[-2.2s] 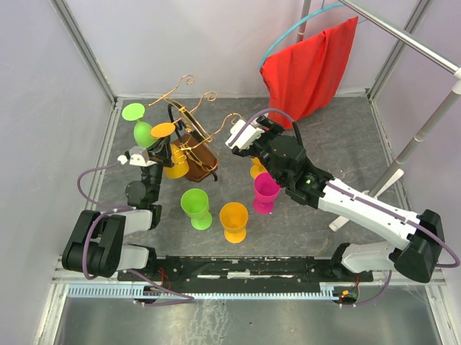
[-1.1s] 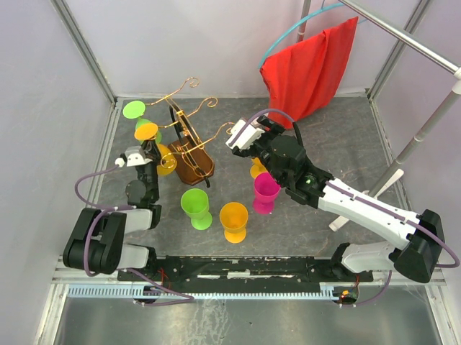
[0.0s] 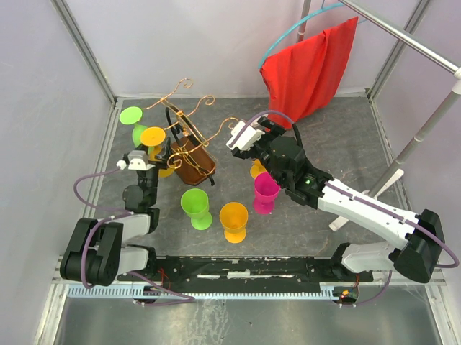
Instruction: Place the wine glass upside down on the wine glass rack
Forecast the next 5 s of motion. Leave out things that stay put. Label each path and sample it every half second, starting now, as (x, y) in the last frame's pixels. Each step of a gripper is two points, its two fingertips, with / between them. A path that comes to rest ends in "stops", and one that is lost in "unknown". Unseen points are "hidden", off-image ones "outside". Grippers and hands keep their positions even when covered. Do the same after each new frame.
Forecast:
robot's left gripper: (148, 136)/(168, 137) (135, 150)/(155, 148) (117, 161)/(139, 153) (110, 111)/(136, 107) (167, 79)/(190, 88) (225, 99)/(244, 115) (260, 126)/(275, 145) (260, 155)/(272, 174) (258, 165)/(269, 183) (260, 174)/(267, 184) (265, 177)/(265, 177)
robot's right gripper: (246, 135)/(262, 117) (249, 135)/(266, 117) (259, 122)/(281, 107) (279, 121)/(303, 112) (283, 128)/(307, 122) (284, 133)/(307, 127) (297, 137)/(320, 135) (310, 142)/(333, 142) stops

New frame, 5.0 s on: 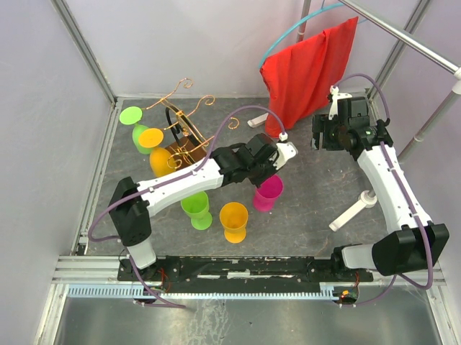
green plastic wine glass: (139, 131) (139, 131) (139, 131) hidden (139, 131) (139, 128) (142, 124) (149, 118) (156, 116) (161, 119) (163, 120)
pink plastic wine glass: (268, 192) (267, 158) (227, 135) (197, 102) (180, 73) (175, 63) (176, 64) (178, 65) (179, 65) (183, 67) (190, 69)
robot's left gripper: (265, 177)/(265, 177) (261, 144)/(261, 144) (205, 128)/(205, 128) (186, 98)/(186, 98) (174, 64)/(174, 64) (158, 54)/(158, 54) (160, 56)/(160, 56) (162, 57)/(162, 57) (162, 58)/(162, 58) (166, 61)/(166, 61) (174, 66)/(174, 66)
robot's right gripper: (313, 144)/(334, 144) (313, 135)/(334, 134) (291, 120)/(311, 116) (265, 101)/(284, 98) (238, 109)/(256, 106) (226, 115)/(244, 111) (227, 132)/(242, 129) (224, 144)/(239, 140) (216, 155)/(230, 149) (219, 153)/(238, 145) (225, 126)/(243, 125)

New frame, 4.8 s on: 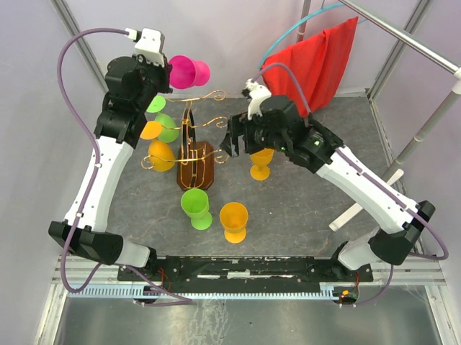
pink plastic wine glass: (187, 72) (197, 62) (195, 66) (193, 67) (193, 67) (193, 68) (196, 70) (205, 77) (223, 92) (241, 107) (232, 114)
robot's left gripper: (171, 65)/(171, 65) (176, 57)/(176, 57) (172, 70)/(172, 70) (168, 73)/(168, 73) (170, 73)/(170, 73) (170, 73)/(170, 73) (172, 78)/(177, 80) (172, 91)/(191, 102) (168, 58)/(192, 69) (165, 62)/(189, 71) (162, 61)/(186, 70)
robot's right gripper: (222, 144)/(243, 137) (219, 84)/(229, 94) (212, 58)/(215, 75) (211, 47)/(213, 63) (206, 45)/(208, 57) (198, 51)/(199, 55) (198, 53)/(199, 55) (213, 53)/(214, 53) (250, 78)/(251, 78) (241, 94)/(242, 93) (229, 102)/(230, 102)

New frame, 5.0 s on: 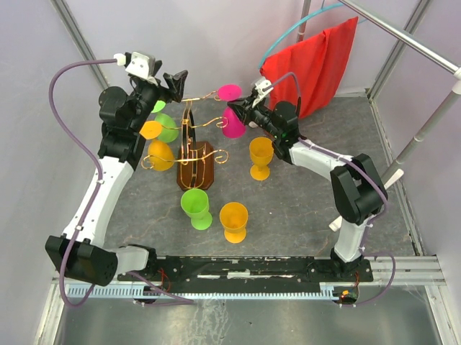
pink plastic wine glass: (232, 114) (226, 118) (218, 116) (215, 114) (222, 115) (226, 117) (225, 118) (224, 117) stops
robot's left gripper: (162, 61)/(186, 70) (160, 61)/(184, 69) (159, 58)/(183, 65) (158, 57)/(182, 64) (157, 57)/(181, 64) (156, 57)/(180, 63) (157, 58)/(181, 65) (158, 59)/(184, 66) (183, 42)/(207, 58) (246, 89)/(261, 111) (251, 118)/(264, 139)
robot's right gripper: (229, 102)/(230, 102) (223, 110)/(224, 109) (216, 104)/(216, 103) (213, 103)/(214, 103) (220, 99)/(220, 99) (225, 107)/(226, 106) (219, 110)/(220, 110) (223, 118)/(231, 111) (251, 114)/(268, 106) (313, 121)/(333, 123) (323, 136)/(344, 139)

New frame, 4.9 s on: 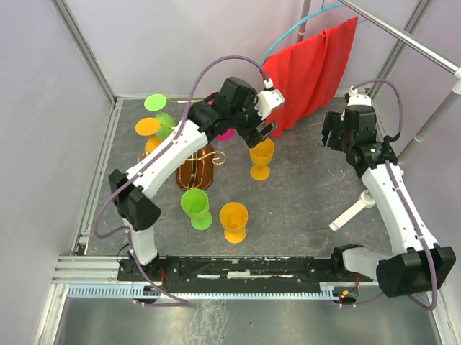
orange plastic wine glass: (261, 157) (261, 157) (261, 157) (261, 151) (262, 132) (263, 114) (267, 111) (276, 109) stops
robot's left gripper: (251, 117)/(263, 138) (250, 125)/(263, 145) (250, 130)/(261, 149) (254, 144)/(255, 146) (259, 137)/(259, 137) (251, 101)/(251, 101) (248, 107)/(248, 107) (257, 103)/(257, 103) (257, 101)/(257, 101) (260, 103)/(260, 103) (257, 99)/(264, 106)
robot's right gripper: (323, 136)/(344, 139) (324, 137)/(345, 140) (324, 137)/(345, 140) (324, 137)/(345, 140) (323, 136)/(344, 141) (320, 113)/(332, 124) (313, 93)/(313, 108) (296, 95)/(295, 108) (290, 91)/(289, 102) (286, 92)/(285, 97) (286, 93)/(286, 93)

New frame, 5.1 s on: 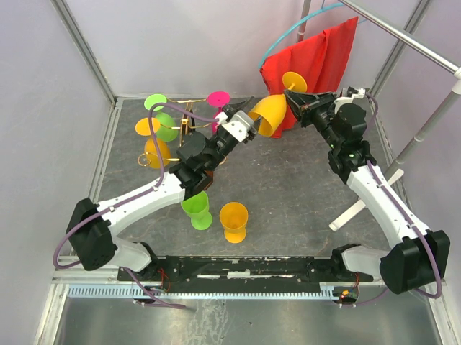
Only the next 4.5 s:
orange plastic wine glass: (153, 144) (153, 144) (153, 144) (153, 144) (153, 144) (155, 146) (157, 149) (159, 145) (163, 141) (165, 139)
orange plastic wine glass: (274, 107) (287, 113) (265, 147) (244, 148) (228, 149) (223, 146) (223, 142) (226, 139) (231, 140) (230, 144)
robot's left gripper: (254, 97)/(268, 109) (235, 109)/(258, 131) (193, 67)/(219, 79) (190, 74)/(216, 85) (186, 74)/(212, 85) (185, 75)/(211, 85) (185, 76)/(210, 86) (184, 76)/(210, 86) (185, 77)/(210, 88) (186, 79)/(211, 90)
robot's right gripper: (285, 93)/(285, 93) (298, 95)/(298, 95) (264, 128)/(264, 128) (237, 135)/(237, 135) (223, 139)/(223, 139) (217, 133)/(217, 133) (220, 129)/(220, 129) (223, 126)/(223, 126) (231, 129)/(231, 129) (229, 133)/(229, 133)

